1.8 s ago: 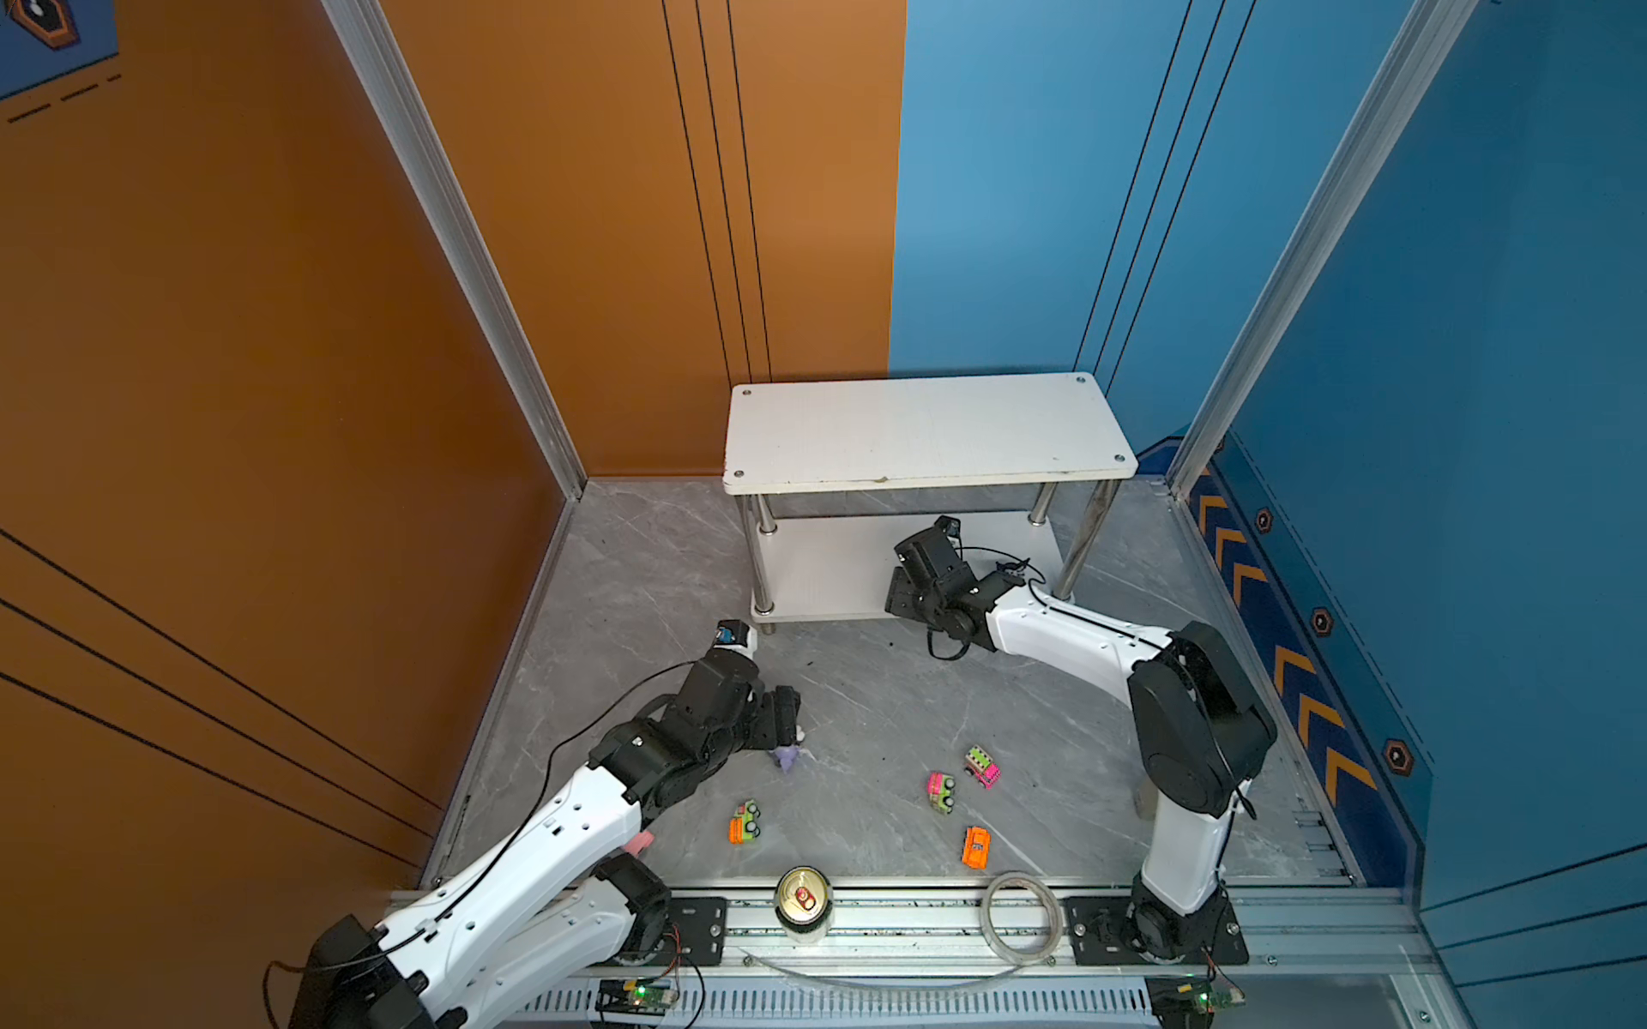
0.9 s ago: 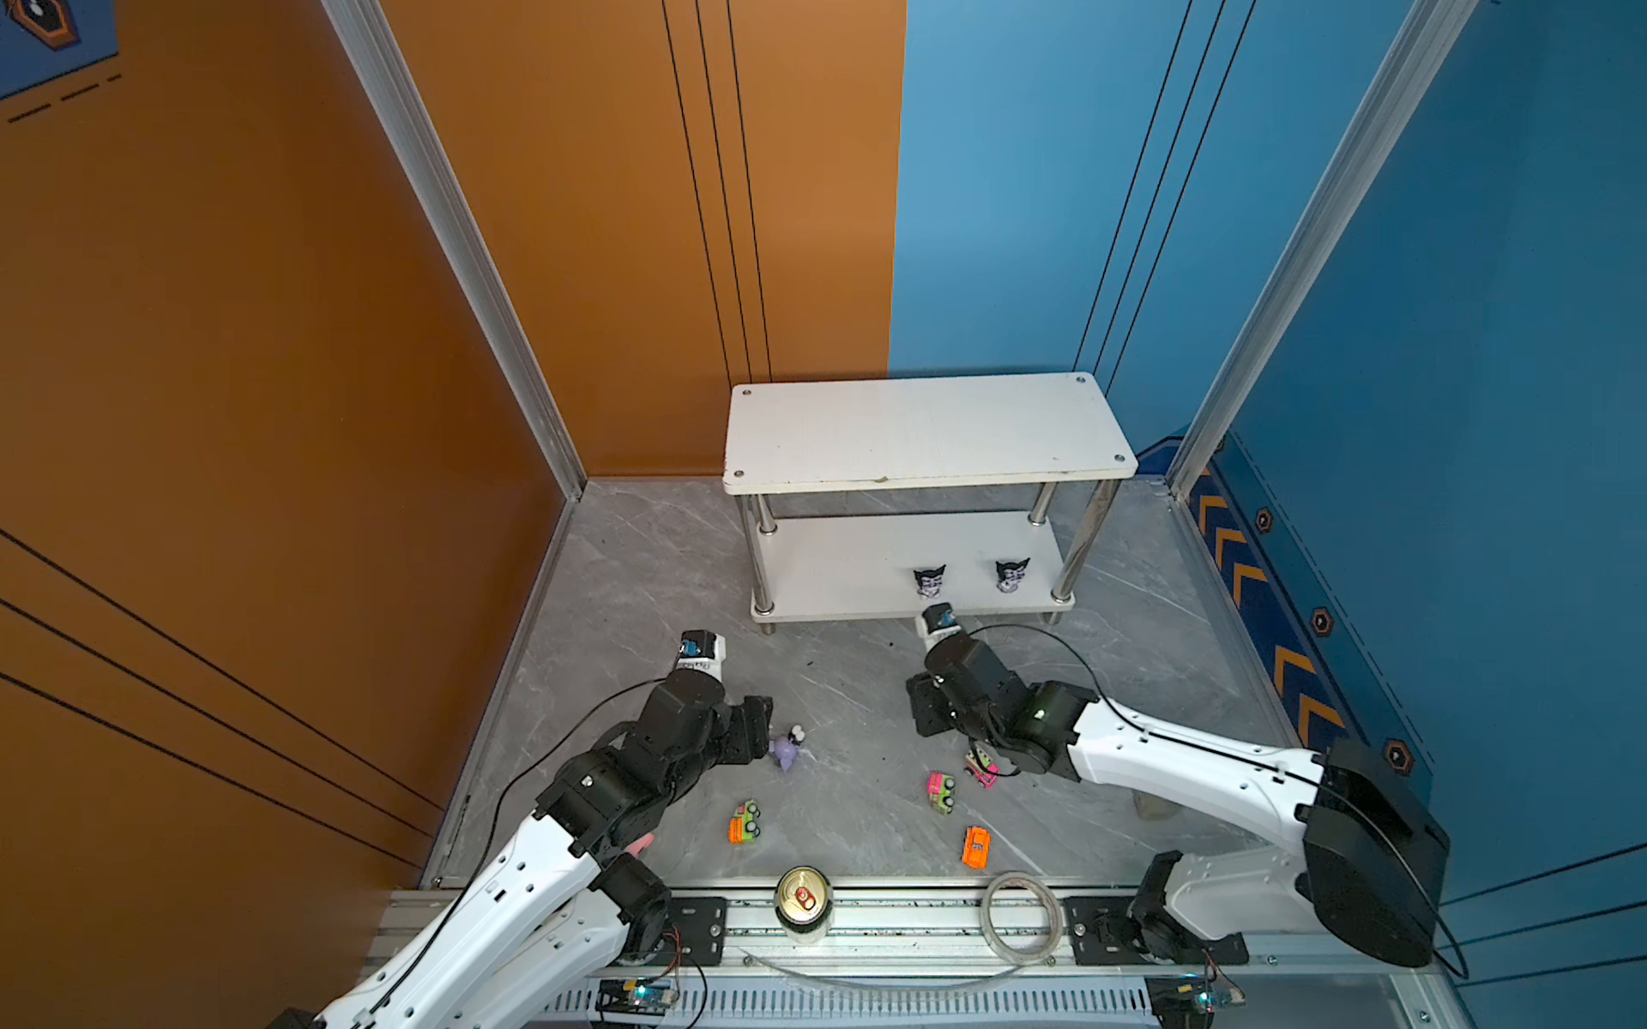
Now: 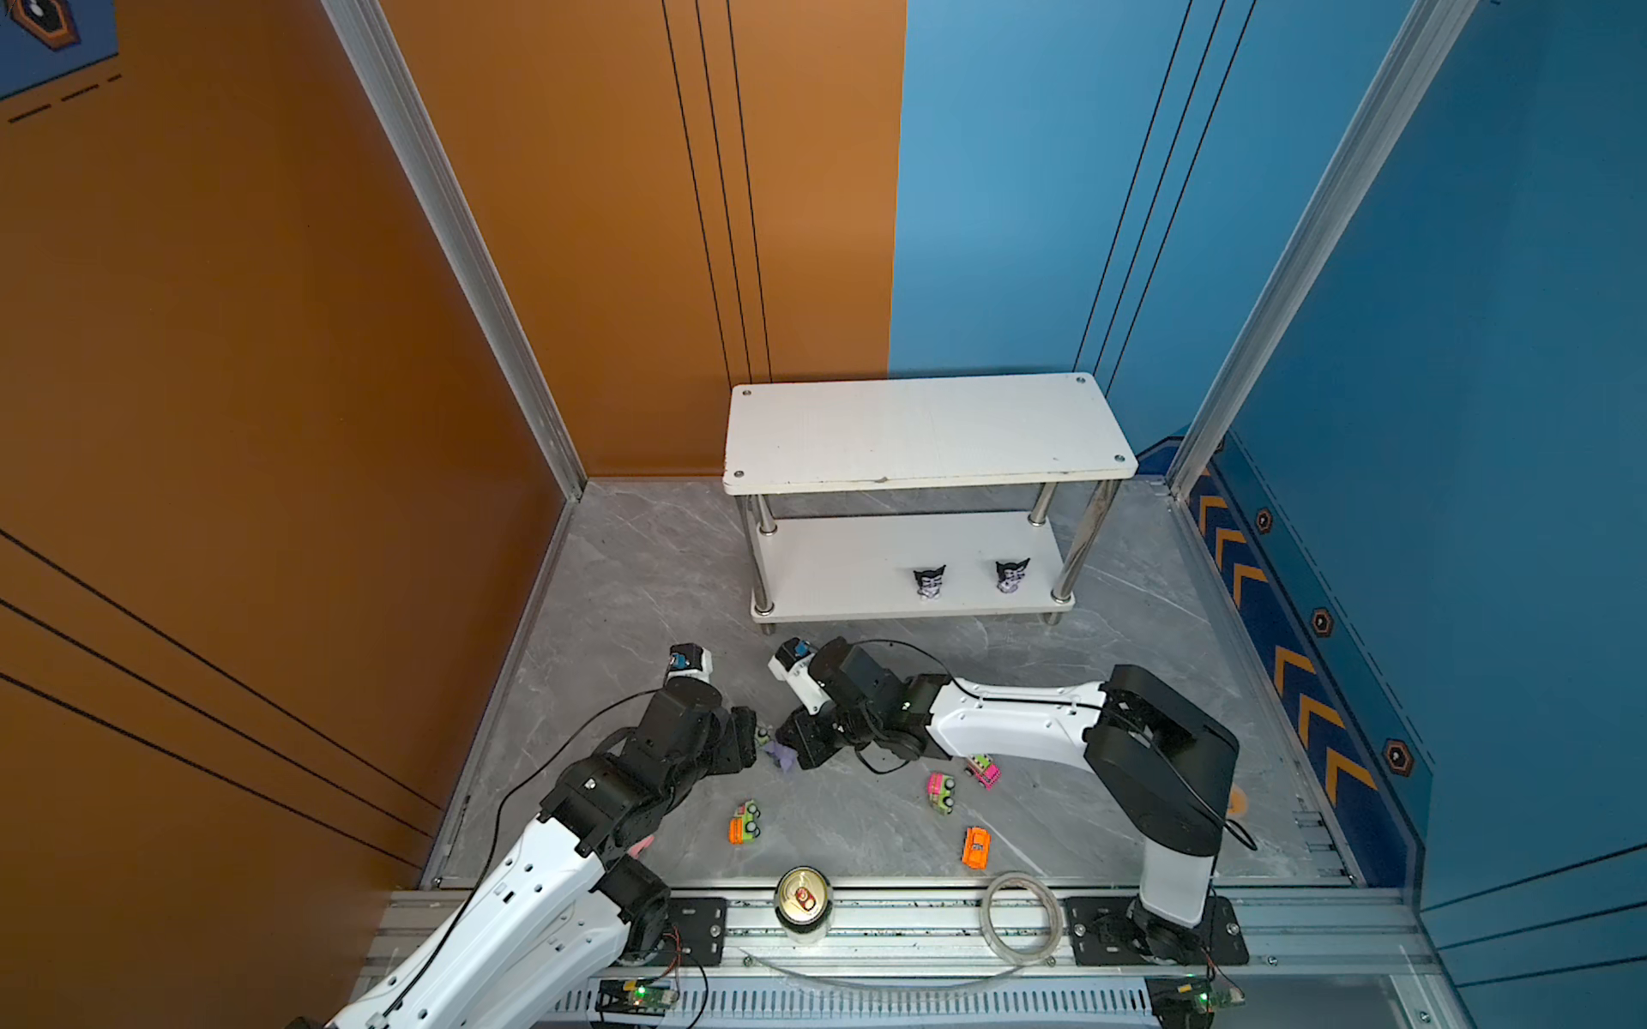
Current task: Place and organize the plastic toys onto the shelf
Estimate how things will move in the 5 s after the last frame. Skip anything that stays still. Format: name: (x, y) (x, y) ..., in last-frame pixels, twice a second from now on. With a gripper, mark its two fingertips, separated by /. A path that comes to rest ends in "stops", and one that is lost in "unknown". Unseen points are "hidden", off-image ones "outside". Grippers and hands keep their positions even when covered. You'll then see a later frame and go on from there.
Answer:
robot's left gripper: (705, 722)/(754, 717) (708, 724)/(761, 720) (730, 721)/(780, 718) (750, 714)/(790, 713) (746, 705)/(791, 702) (743, 703)/(790, 701) (749, 712)/(798, 710) (776, 704)/(829, 710) stops
robot's right gripper: (780, 736)/(780, 736) (816, 723)/(816, 723) (831, 714)/(834, 713) (818, 748)/(820, 746) (811, 739)/(814, 738) (801, 752)/(803, 751) (812, 718)/(814, 717) (859, 694)/(862, 692) (897, 700)/(902, 698) stops

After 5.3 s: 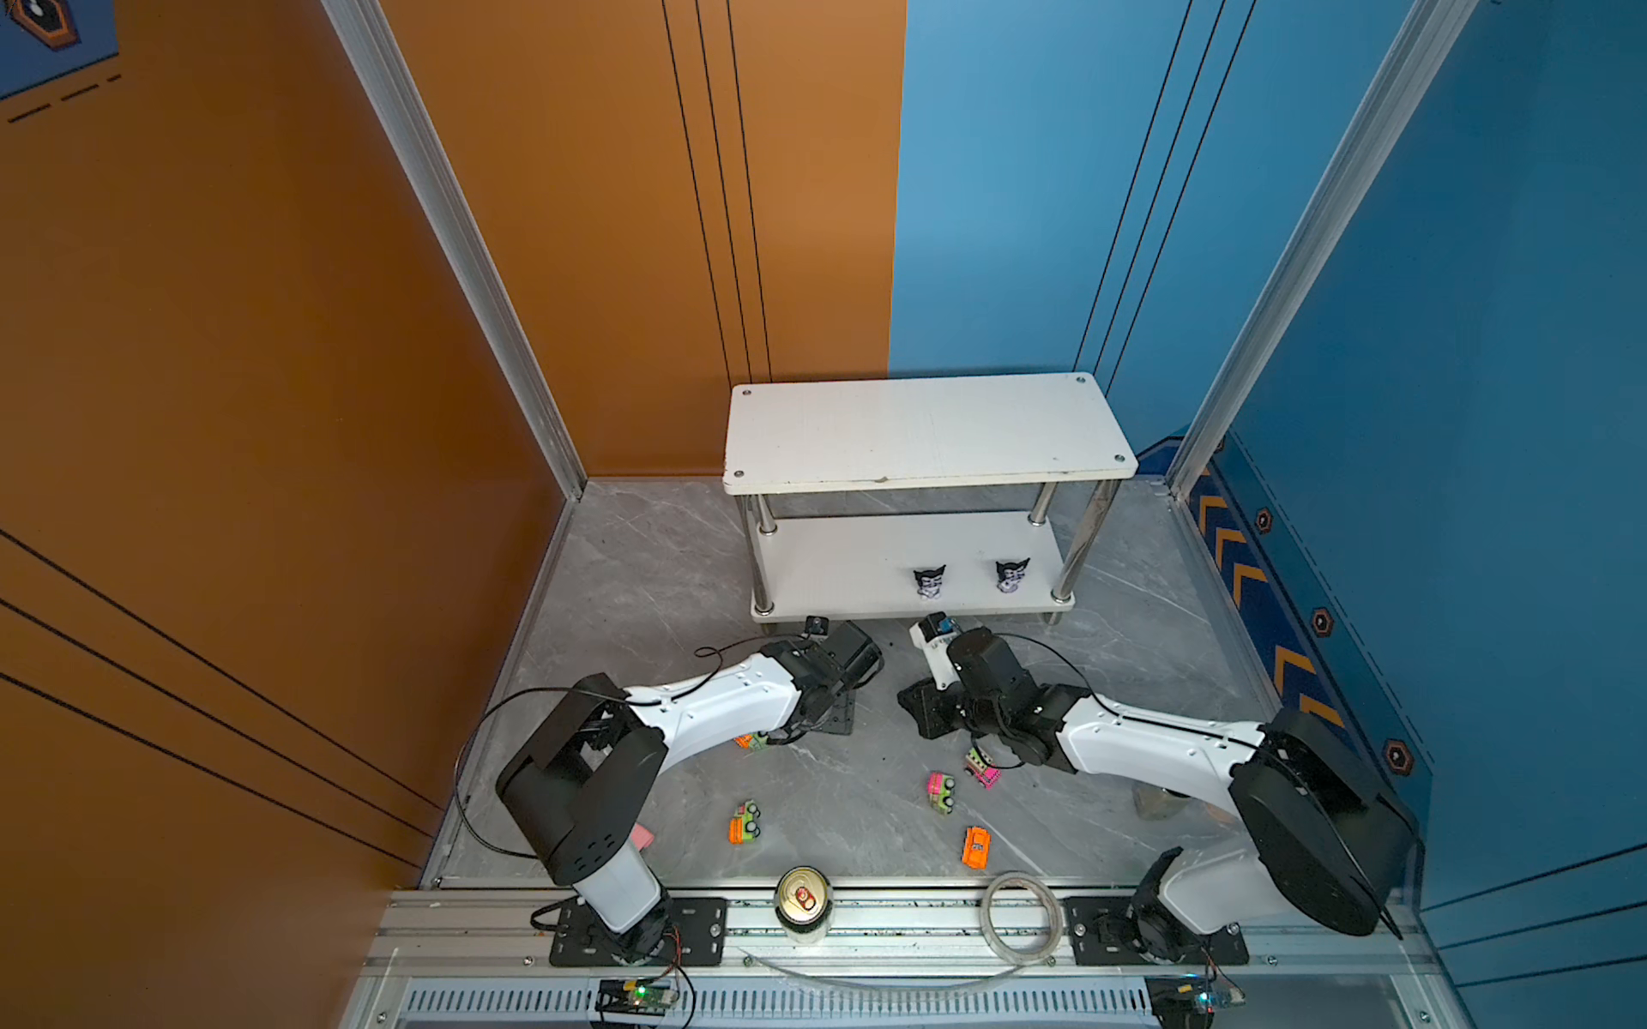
robot's left gripper: (783, 705)/(835, 710) (791, 701)/(843, 707) (826, 675)/(878, 684) (788, 696)/(816, 698) (764, 709)/(801, 705) (798, 697)/(809, 697) (822, 687)/(844, 690) (793, 684)/(853, 690) (790, 693)/(856, 685) (775, 708)/(835, 689) (790, 699)/(825, 685)

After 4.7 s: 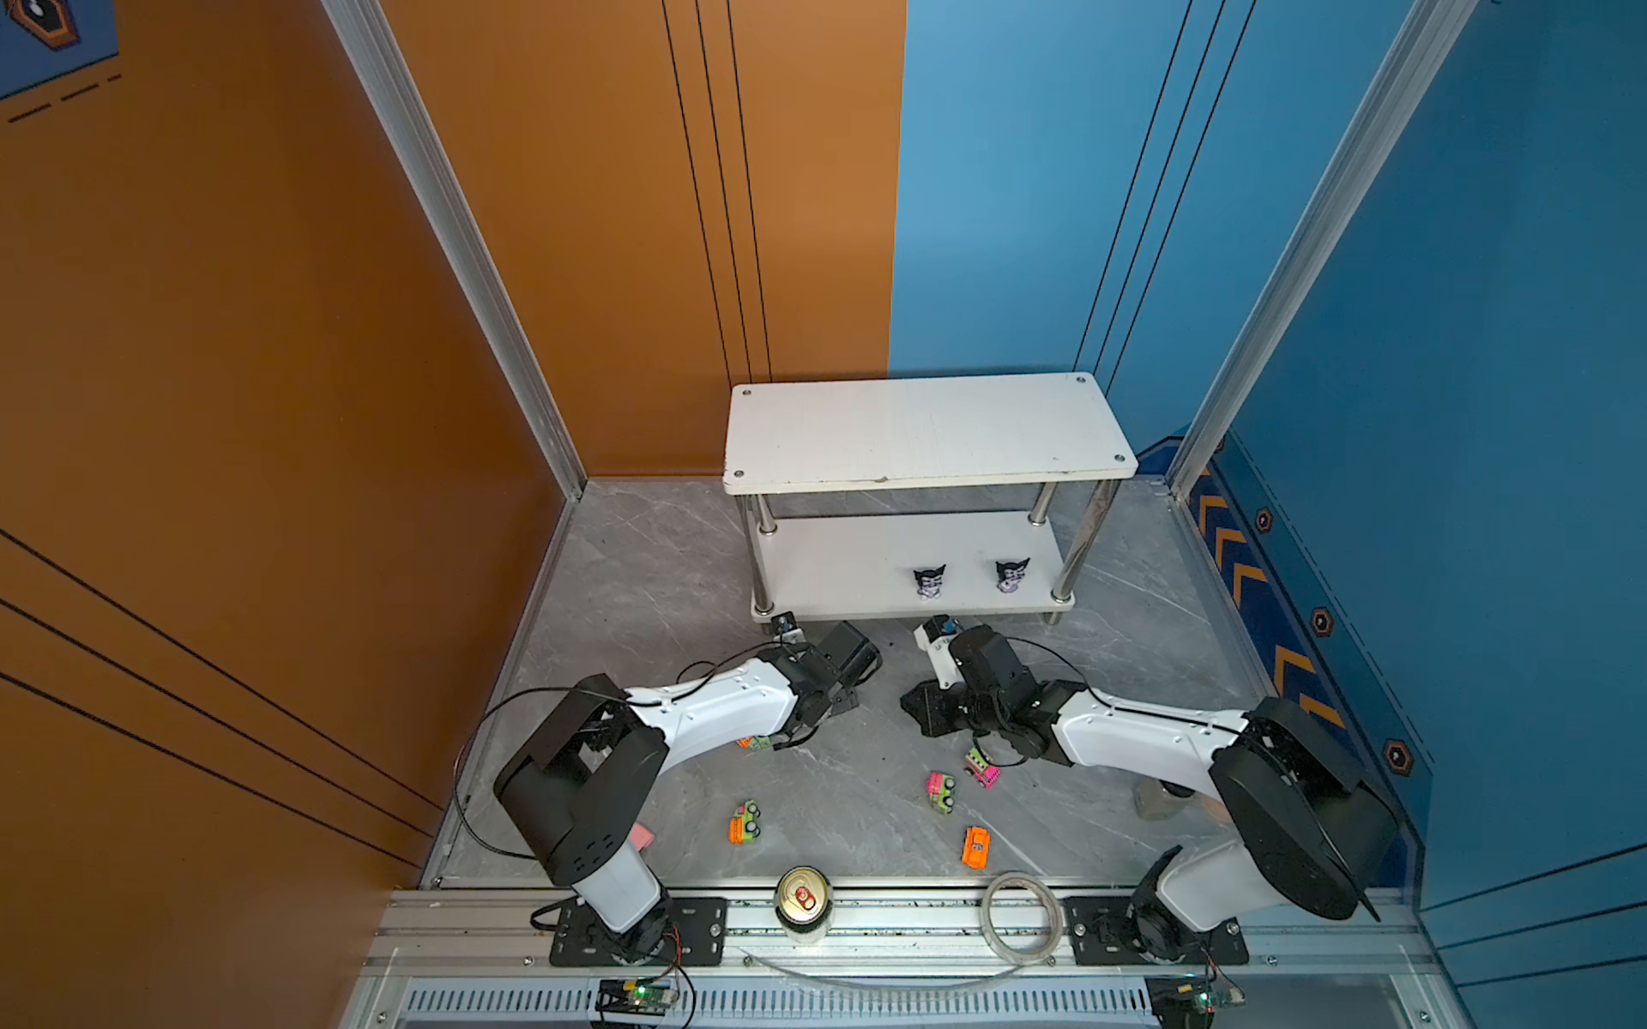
robot's left gripper: (784, 704)/(834, 686) (794, 698)/(821, 687) (814, 685)/(836, 680) (844, 624)/(867, 626) (834, 609)/(855, 613) (842, 601)/(863, 605) (835, 595)/(856, 597) (829, 590)/(865, 591) (837, 589)/(858, 590) (832, 584)/(855, 585) (825, 582)/(857, 583)
robot's right gripper: (903, 703)/(909, 702) (903, 703)/(909, 702) (905, 700)/(912, 699) (927, 689)/(933, 688) (969, 665)/(975, 664) stops

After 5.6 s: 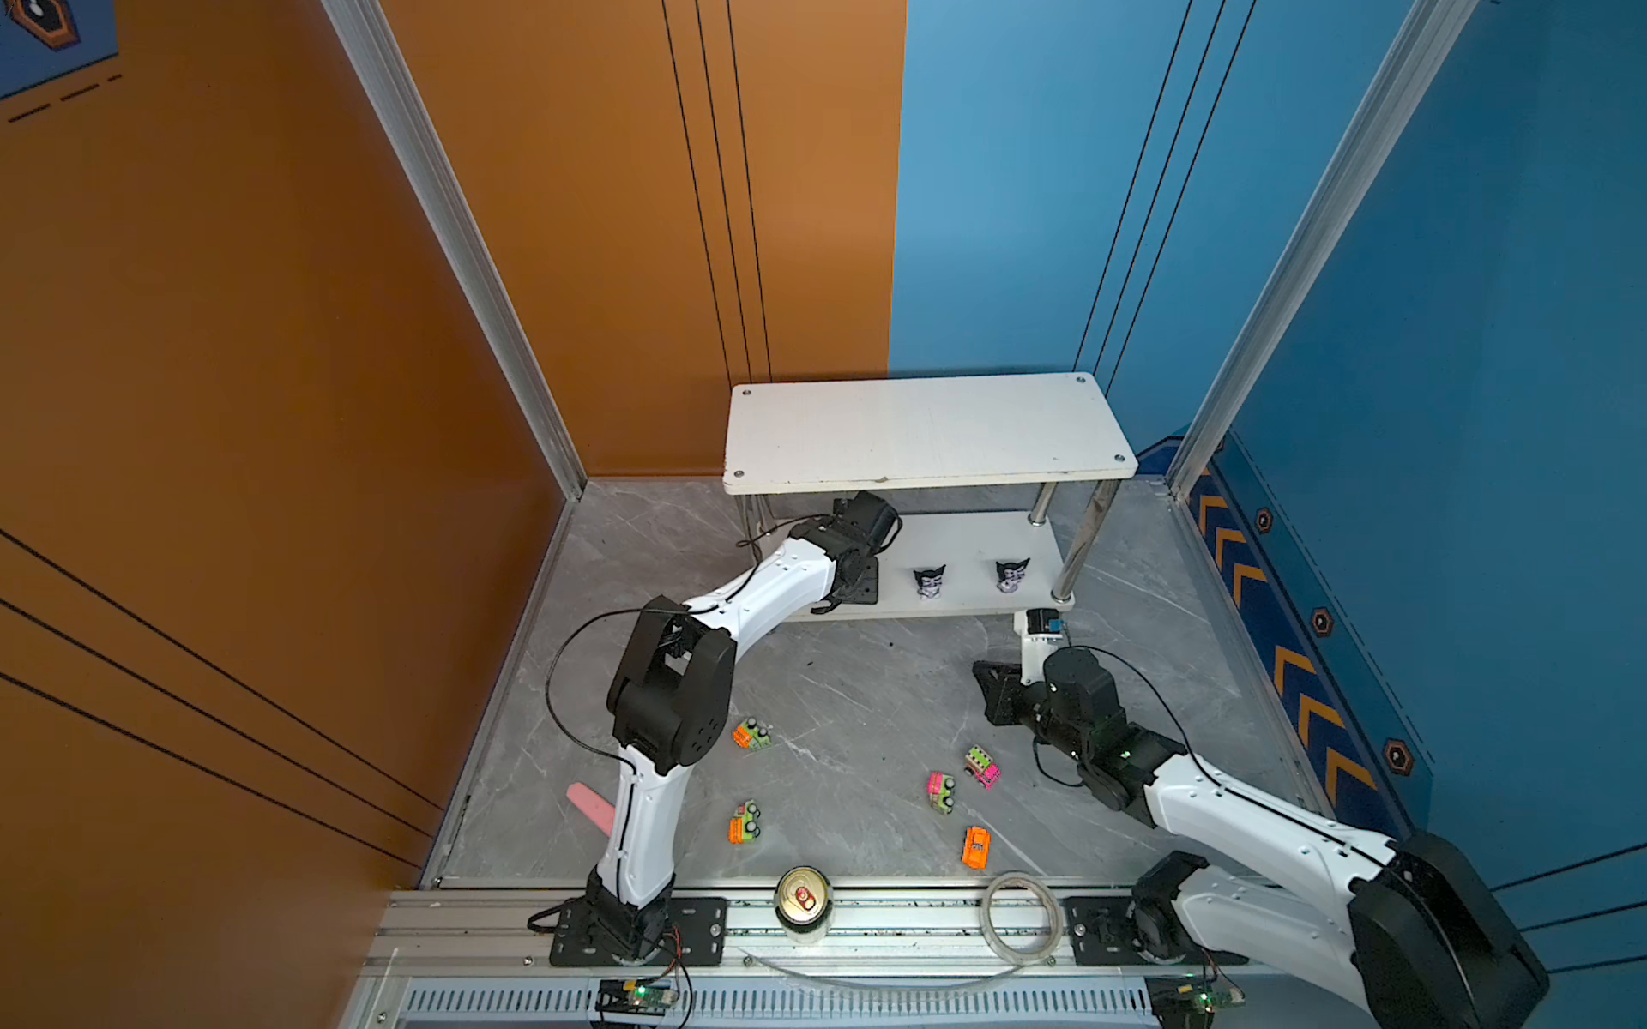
robot's left gripper: (824, 584)/(863, 586) (823, 579)/(864, 581) (818, 583)/(862, 585) (784, 626)/(845, 633) (742, 663)/(812, 666) (765, 696)/(822, 699) (784, 695)/(837, 699) (778, 712)/(830, 711) (786, 717)/(838, 716) (768, 714)/(822, 710) (764, 715)/(817, 710)
robot's right gripper: (975, 667)/(981, 667) (973, 668)/(980, 668) (973, 669)/(980, 669) (975, 671)/(982, 671) (1044, 705)/(1063, 707) (1000, 758)/(1033, 758) (973, 774)/(1013, 770) (975, 765)/(1008, 758) (970, 757)/(985, 752) (1000, 677)/(1017, 673) (1071, 500)/(1092, 498)

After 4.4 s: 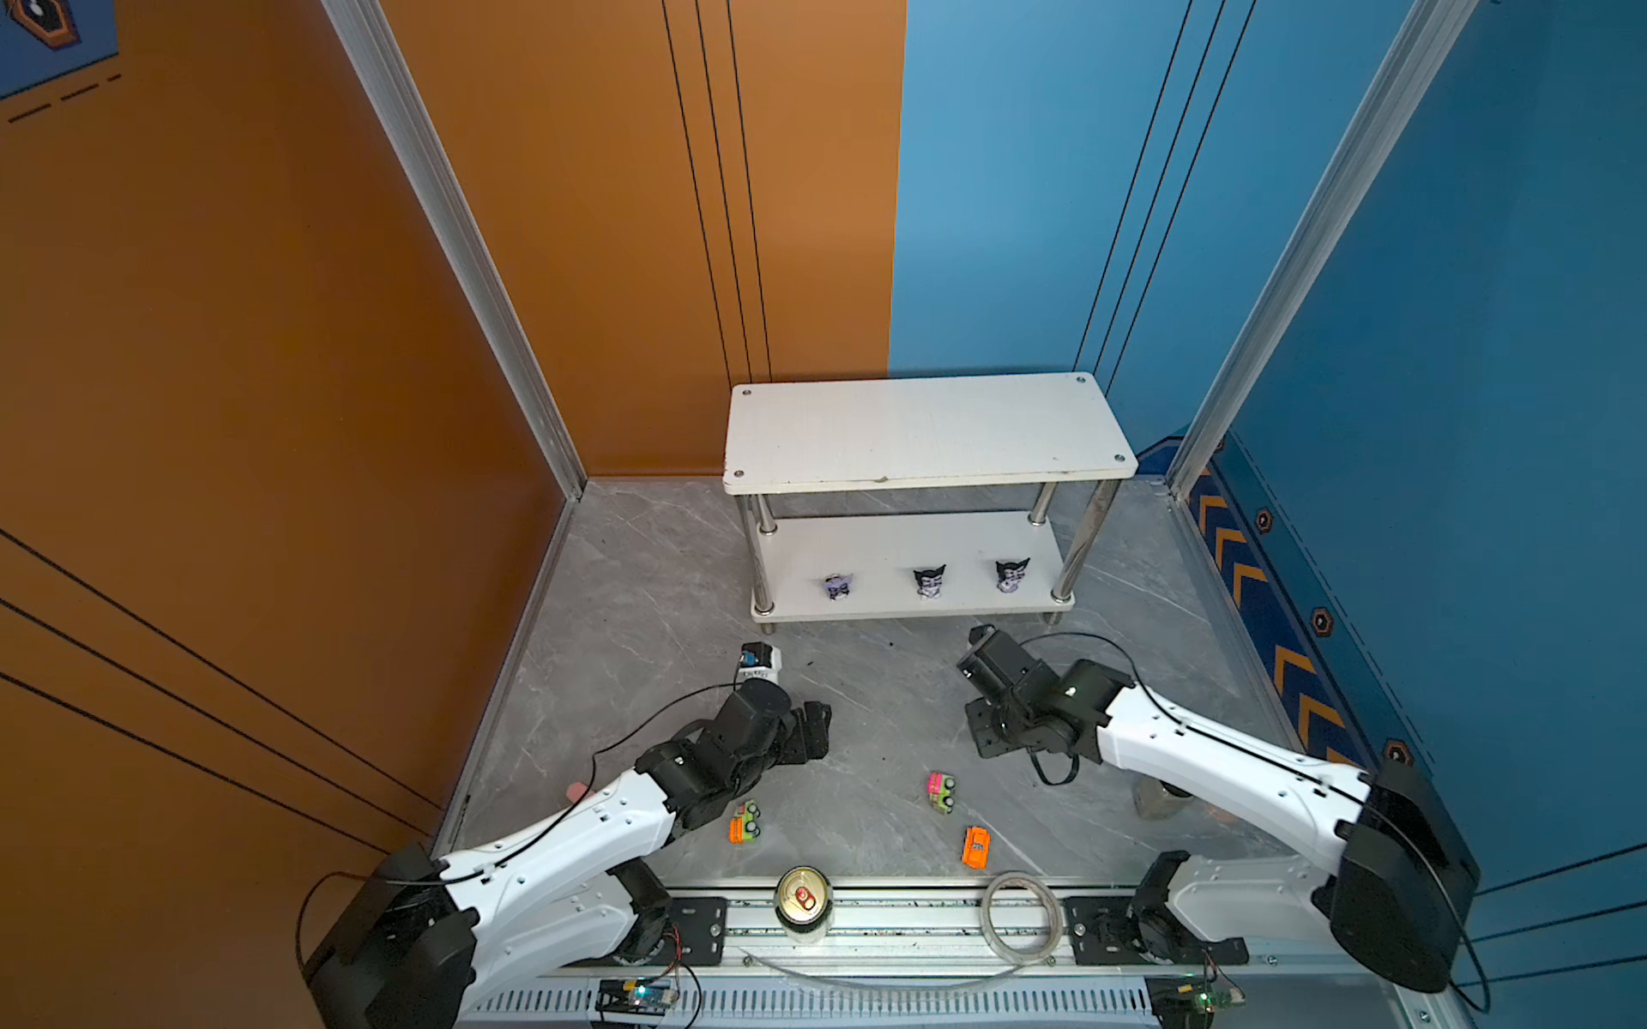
robot's left gripper: (776, 715)/(829, 712) (762, 713)/(815, 708) (766, 711)/(818, 705) (775, 709)/(827, 703) (789, 706)/(839, 700) (792, 697)/(842, 691) (824, 684)/(870, 685) (838, 685)/(881, 687) stops
robot's right gripper: (982, 723)/(998, 719) (1067, 537)/(1088, 534) (1079, 432)/(1099, 432) (1073, 432)/(1092, 433) (1057, 436)/(1096, 437) (1096, 450)/(1157, 455) (1030, 732)/(1073, 721) (987, 793)/(998, 791) (952, 785)/(953, 785) (945, 787)/(946, 787) (976, 785)/(977, 785)

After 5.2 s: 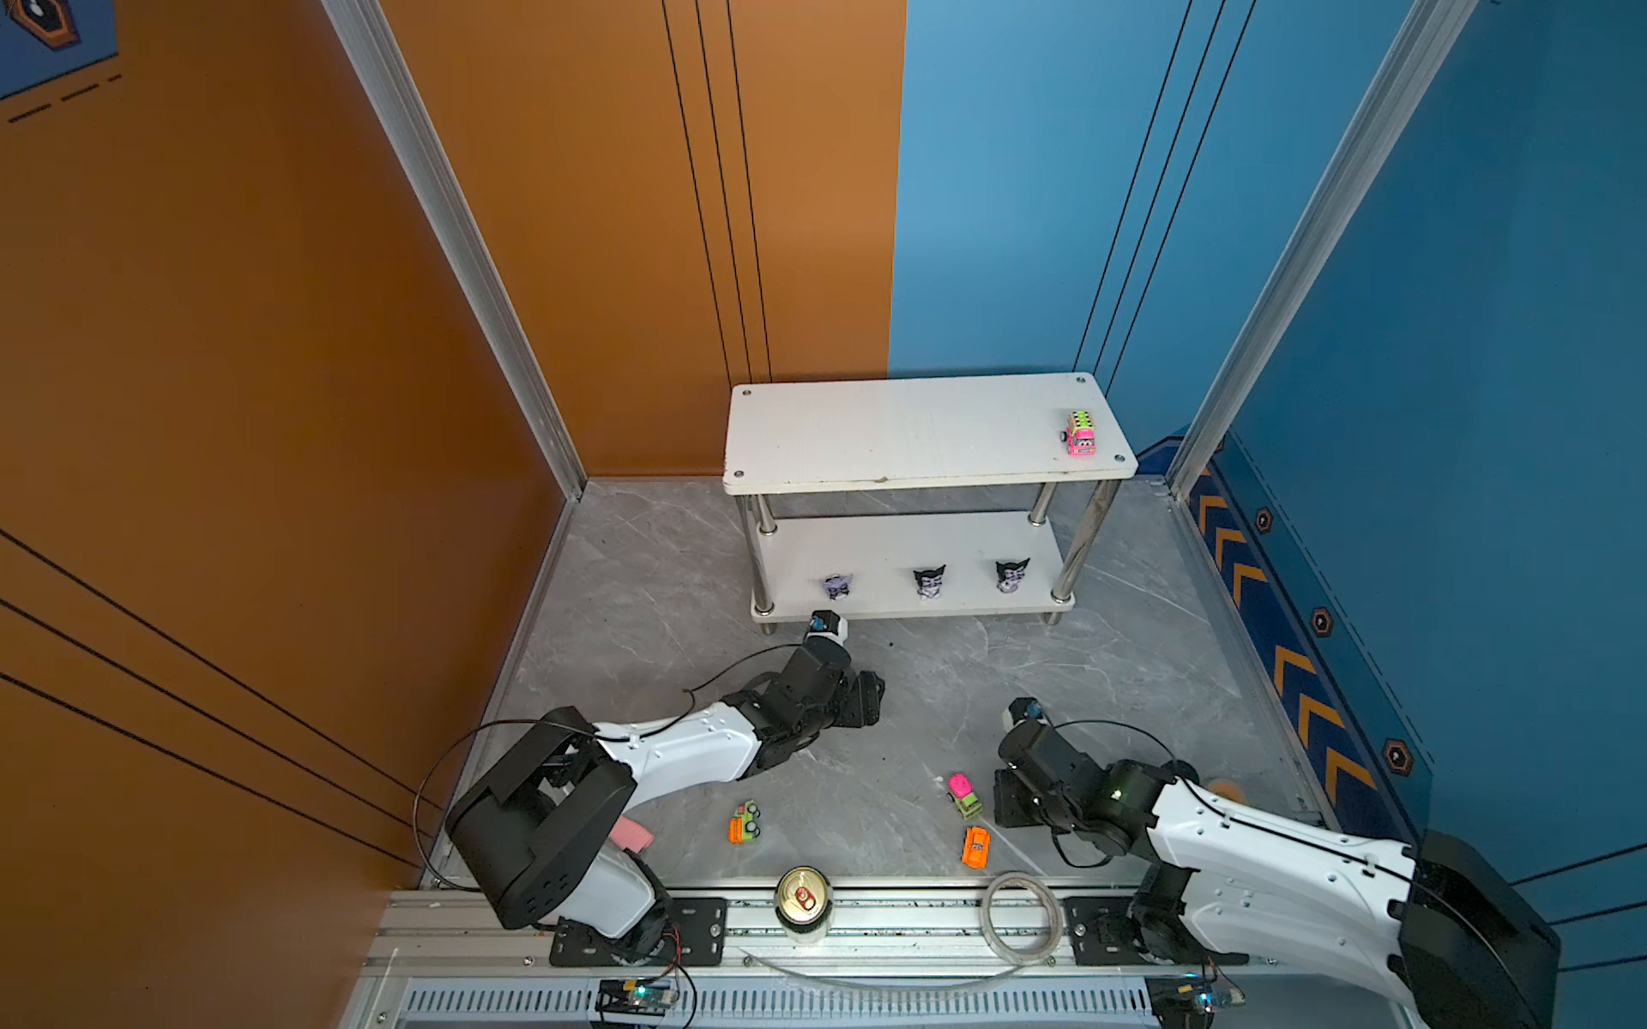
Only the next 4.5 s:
pink and green toy car: (963, 792) hidden hidden hidden (968, 605) (1019, 466) hidden hidden hidden hidden
robot's left gripper: (842, 685)/(884, 687) (842, 685)/(884, 686) (833, 676)/(877, 676) (803, 689)/(847, 688) (768, 696)/(813, 694) (757, 704)/(803, 701) stops
robot's right gripper: (999, 790)/(1000, 790) (974, 791)/(1008, 783) (950, 817)/(984, 797) (946, 783)/(960, 775) (958, 605)/(976, 598) (1003, 460)/(1022, 456) (989, 442)/(1007, 439) stops

